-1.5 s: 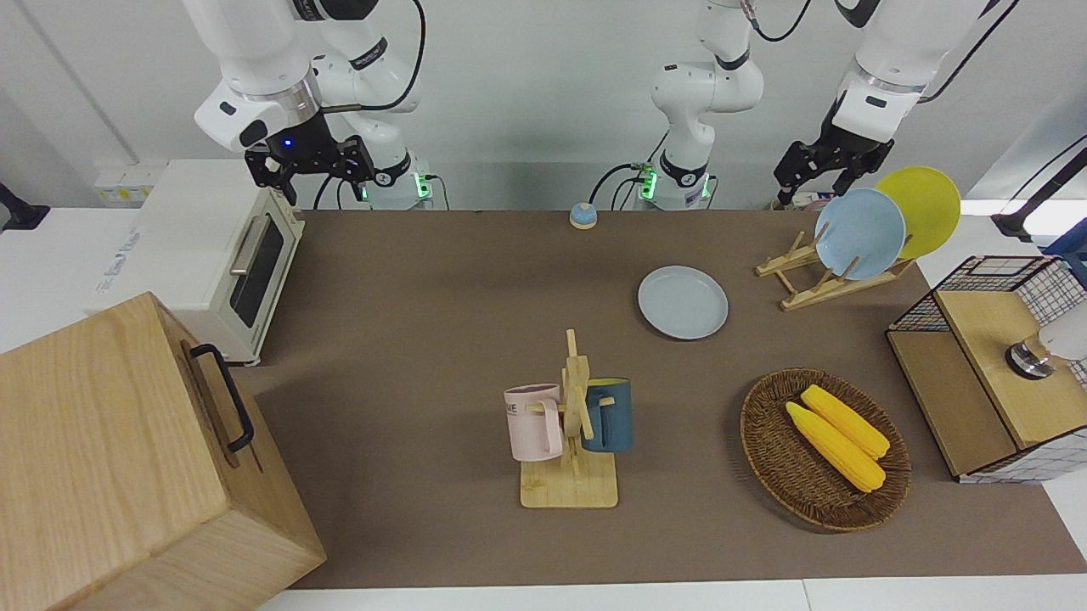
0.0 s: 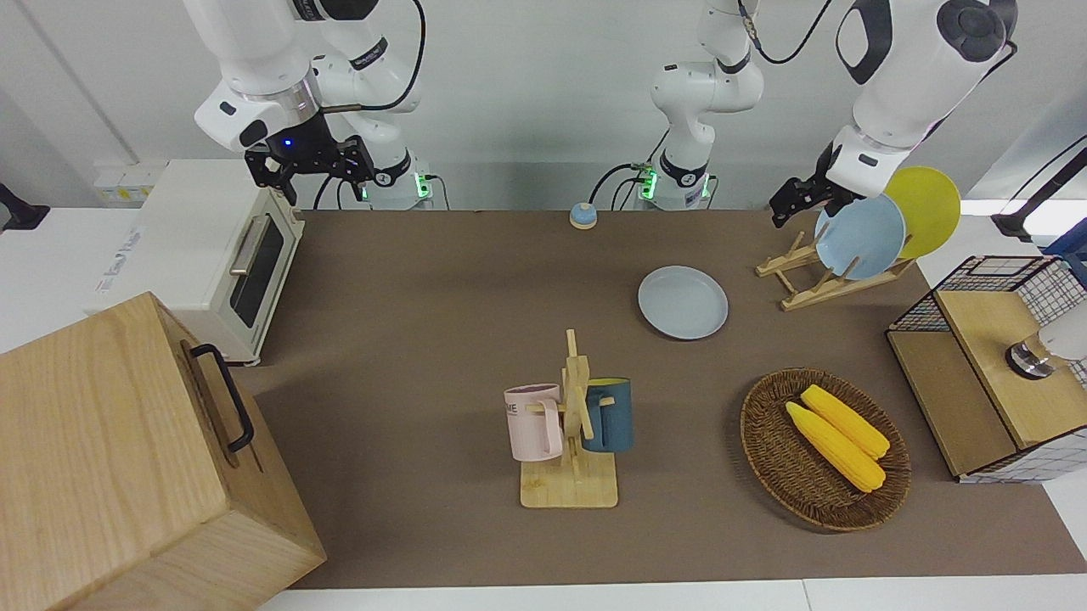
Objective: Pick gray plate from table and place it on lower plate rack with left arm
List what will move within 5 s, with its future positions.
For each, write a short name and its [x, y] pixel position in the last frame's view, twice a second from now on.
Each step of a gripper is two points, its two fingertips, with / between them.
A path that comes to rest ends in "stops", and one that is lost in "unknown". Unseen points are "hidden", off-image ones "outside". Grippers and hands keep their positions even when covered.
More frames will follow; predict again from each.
gray plate: [683, 302] [683, 302] [683, 302] [683, 302] [684, 302] [685, 302] [687, 303] [704, 294] [726, 281] [743, 273] [814, 240]
right gripper: [776, 226]/[827, 217] [751, 246]/[787, 245] [725, 266]/[747, 272] [705, 283]/[715, 294] [707, 287]/[716, 296] [708, 290]/[717, 299] [710, 290]/[717, 297] [729, 274]/[735, 281] [754, 252]/[760, 259] [766, 247]/[773, 252] [819, 224]/[827, 224]

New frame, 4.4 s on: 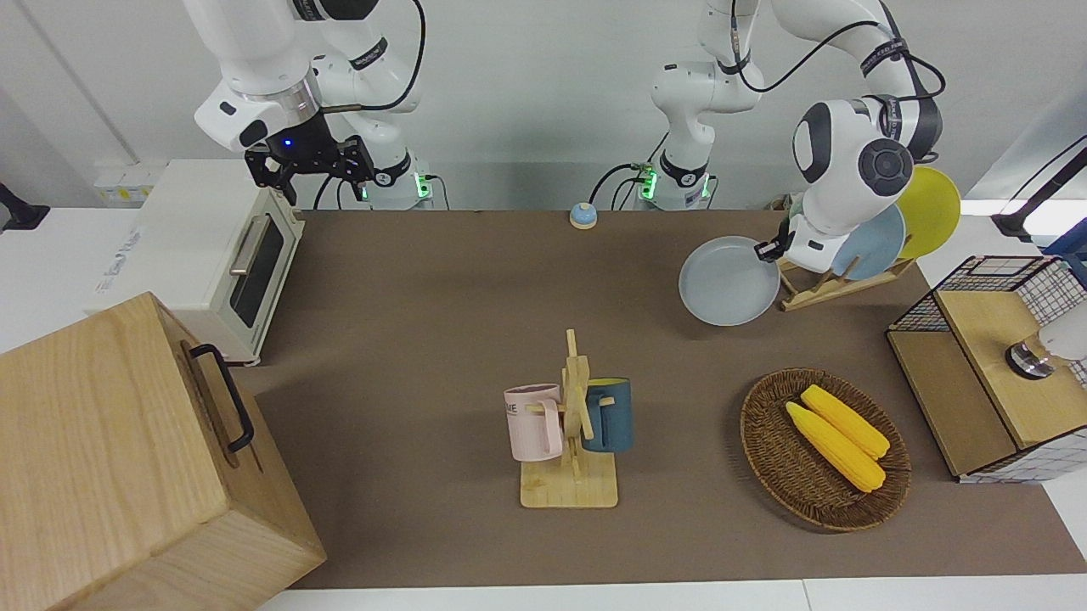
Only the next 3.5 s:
gray plate: [729, 280] [800, 247] [822, 241] [814, 250] stops
right gripper: [756, 251]/[763, 258] [808, 228]/[816, 230] [821, 232]/[829, 232] [808, 250]/[817, 250] [798, 256]/[814, 256] [790, 228]/[827, 227] [788, 211]/[839, 207] [791, 204]/[849, 197]

